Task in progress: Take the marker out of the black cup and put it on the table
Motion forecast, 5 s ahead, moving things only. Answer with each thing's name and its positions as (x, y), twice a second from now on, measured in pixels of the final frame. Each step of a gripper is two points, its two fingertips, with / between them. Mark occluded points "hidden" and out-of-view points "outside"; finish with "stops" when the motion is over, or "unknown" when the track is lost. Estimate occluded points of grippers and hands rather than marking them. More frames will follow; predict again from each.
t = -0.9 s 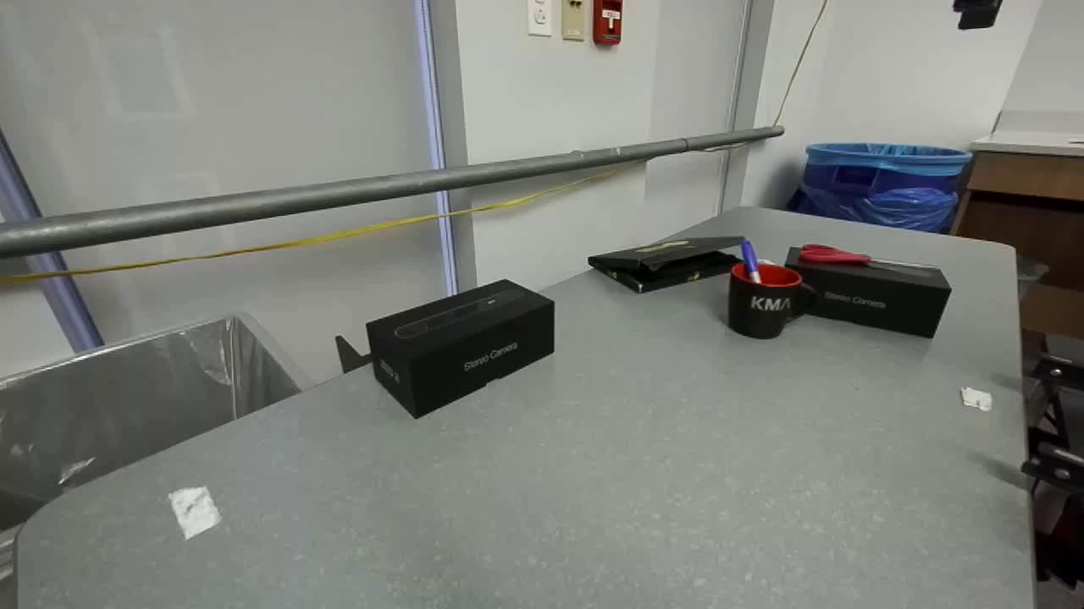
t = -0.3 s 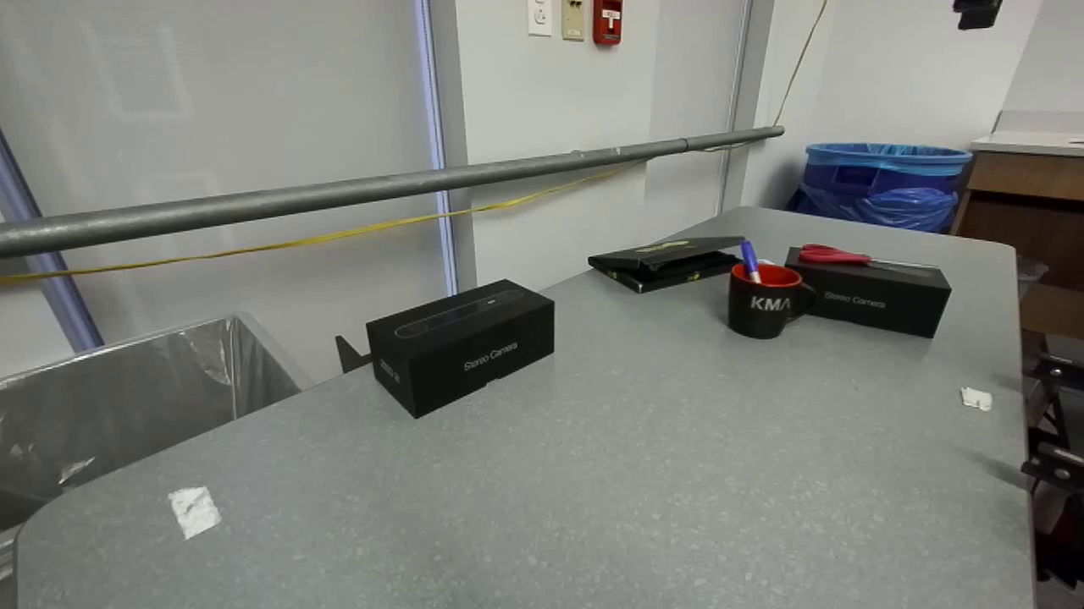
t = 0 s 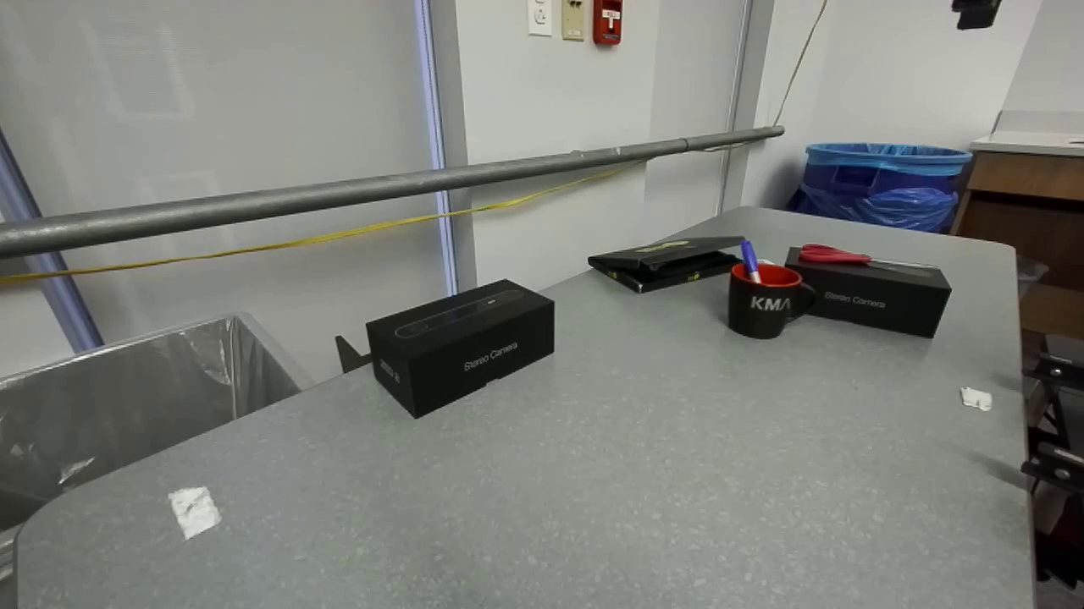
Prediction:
white marker with blue cap: (757, 283) (757, 283) (757, 283) (757, 283) (757, 283) (757, 283) (757, 283) (757, 283) (769, 266) (786, 240) (803, 215)
gripper: (975, 22)/(972, 7) (878, 82)/(853, 79) (837, 134)/(804, 137) (829, 144)/(795, 149) (784, 199)/(744, 208) (772, 220)/(730, 231) (771, 225)/(729, 236) (769, 248)/(731, 261) (758, 255)/(744, 261) (760, 236)/(754, 238) (789, 175)/(783, 176)

